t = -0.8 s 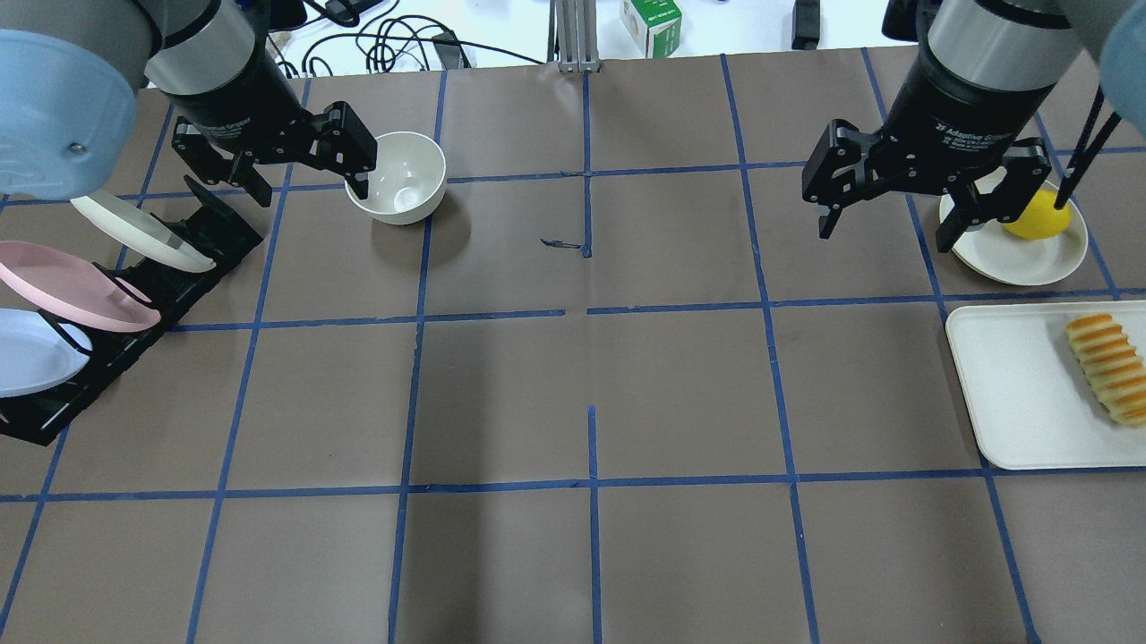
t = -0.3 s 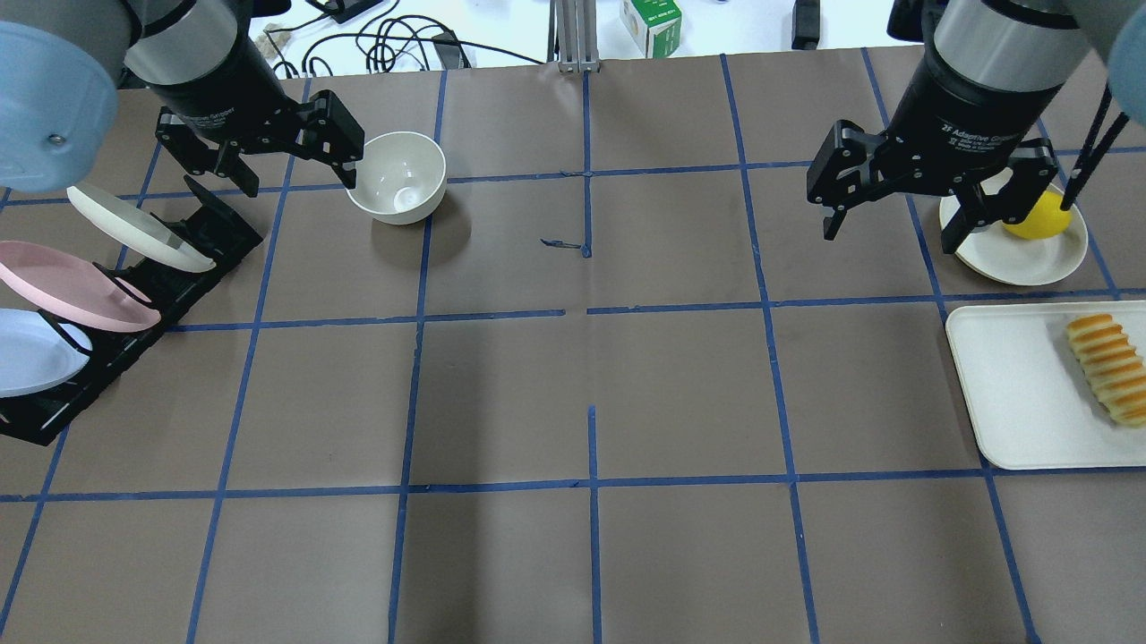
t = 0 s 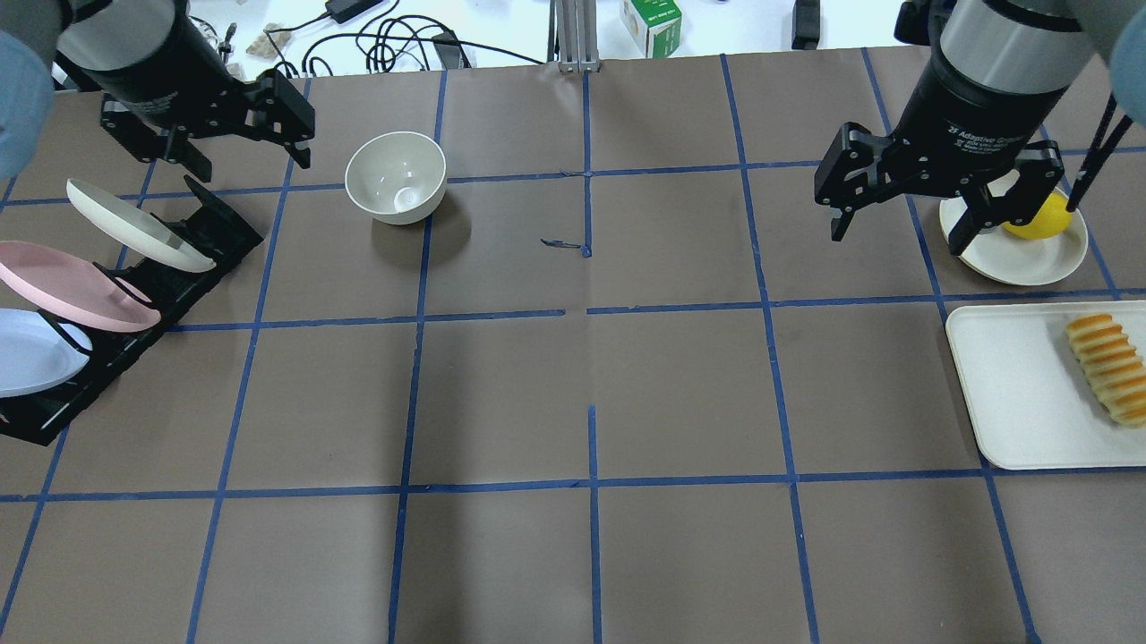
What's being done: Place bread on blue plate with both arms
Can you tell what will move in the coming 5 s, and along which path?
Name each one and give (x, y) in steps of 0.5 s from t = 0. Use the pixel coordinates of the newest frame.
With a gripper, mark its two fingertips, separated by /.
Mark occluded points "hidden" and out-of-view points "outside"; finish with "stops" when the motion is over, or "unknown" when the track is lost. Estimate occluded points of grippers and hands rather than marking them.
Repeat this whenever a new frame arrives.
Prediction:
ridged golden bread: (1110, 368) (1110, 368) (1110, 368) (1110, 368) (1110, 368) (1110, 368) (1110, 368) (1114, 372) (1133, 364) (1131, 339) (1113, 306)
robot's left gripper: (210, 178)/(300, 164) (71, 174)/(158, 141) outside outside outside outside outside outside outside outside outside
robot's right gripper: (841, 236)/(950, 248) (959, 240)/(1067, 248) (1041, 291)/(1137, 299) (1087, 317)/outside (1093, 329)/outside (1084, 335)/outside (1073, 347)/(1142, 344) (1074, 355)/(1118, 354) (1109, 350)/(1124, 349) (1122, 317)/(1138, 317) (1083, 280)/(1098, 281)

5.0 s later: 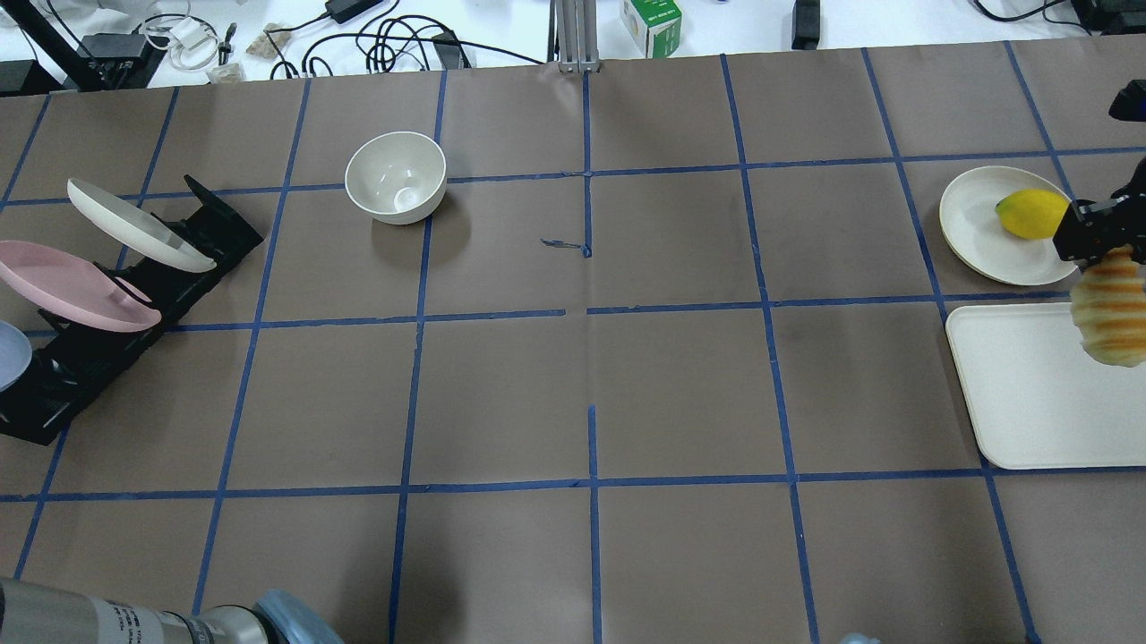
blue plate: (0, 352) (21, 337) (84, 307) (291, 255) (475, 262) (551, 290) (573, 308) (578, 317) stops
ridged golden bread: (1112, 304) (1018, 300) (926, 296) (864, 295) (823, 297) (785, 294) (723, 294) (661, 299) (620, 310) (580, 321) (576, 321)
robot's left gripper: outside outside outside (203, 265)/(203, 265) (414, 269)/(414, 269) (496, 303)/(496, 303) (513, 311)/(513, 311) (456, 282)/(501, 275) (352, 214)/(425, 202) (276, 198)/(365, 189) (271, 198)/(360, 190)
robot's right gripper: (1079, 279)/(1094, 280) (986, 268)/(1001, 268) (897, 269)/(913, 268) (831, 266)/(847, 266) (799, 270)/(814, 270) (762, 267)/(777, 267) (709, 265)/(723, 265) (648, 270)/(660, 271) (581, 284)/(593, 285) (567, 301)/(579, 302) (543, 295)/(598, 302)

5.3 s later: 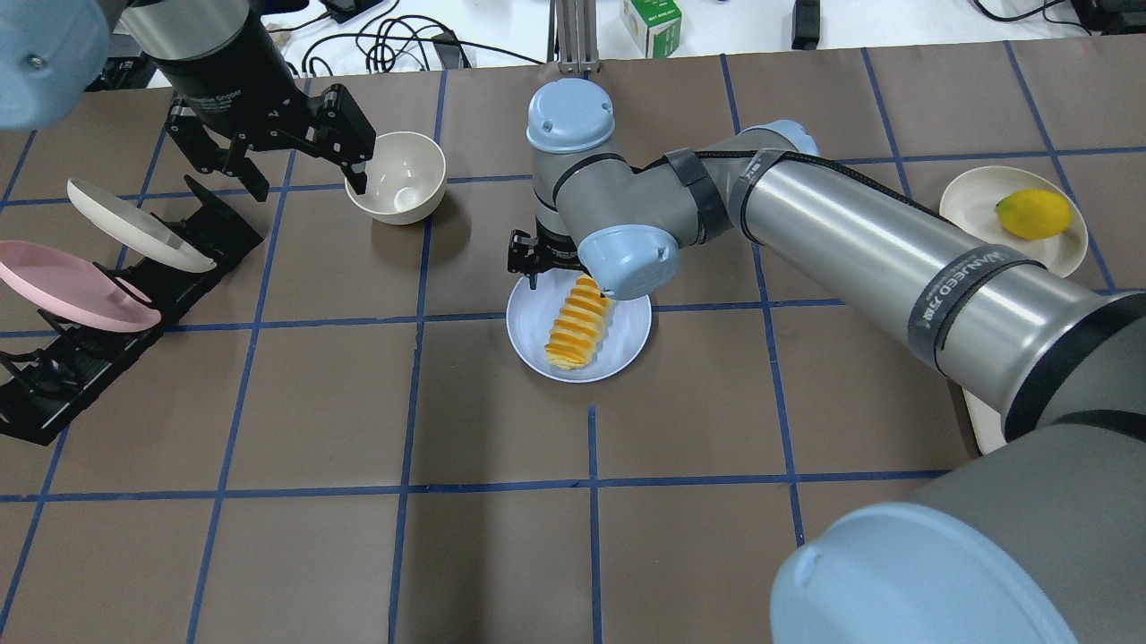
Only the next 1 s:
robot's right gripper: (539, 285)/(602, 292) (595, 248)/(667, 256) (733, 223)/(823, 226)

